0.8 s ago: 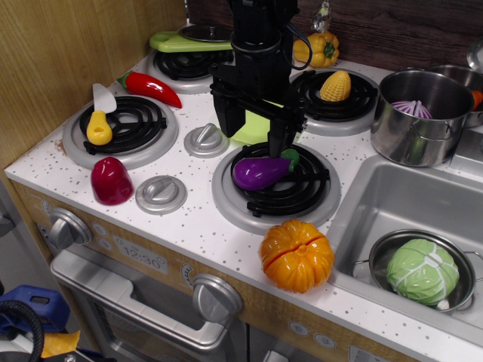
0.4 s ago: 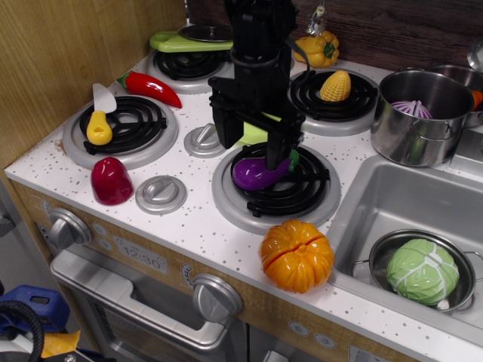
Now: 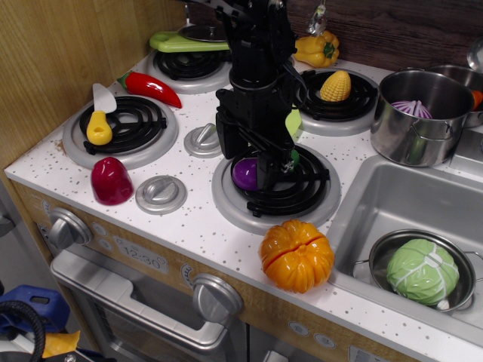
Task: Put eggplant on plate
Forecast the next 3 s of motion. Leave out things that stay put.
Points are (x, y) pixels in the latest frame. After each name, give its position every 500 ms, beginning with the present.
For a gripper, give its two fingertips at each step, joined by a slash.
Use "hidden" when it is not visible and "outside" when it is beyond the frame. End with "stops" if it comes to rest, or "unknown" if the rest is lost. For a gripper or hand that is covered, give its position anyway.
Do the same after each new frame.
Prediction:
purple eggplant: (263, 171) (263, 171) (263, 171) (261, 168) (261, 149) (262, 126) (262, 103)
black gripper: (232, 157)/(266, 189) (234, 152)/(263, 183) (235, 158)/(260, 189) (238, 165)/(257, 192) (239, 149)/(255, 173) (239, 127)/(253, 149) (239, 106)/(251, 126)

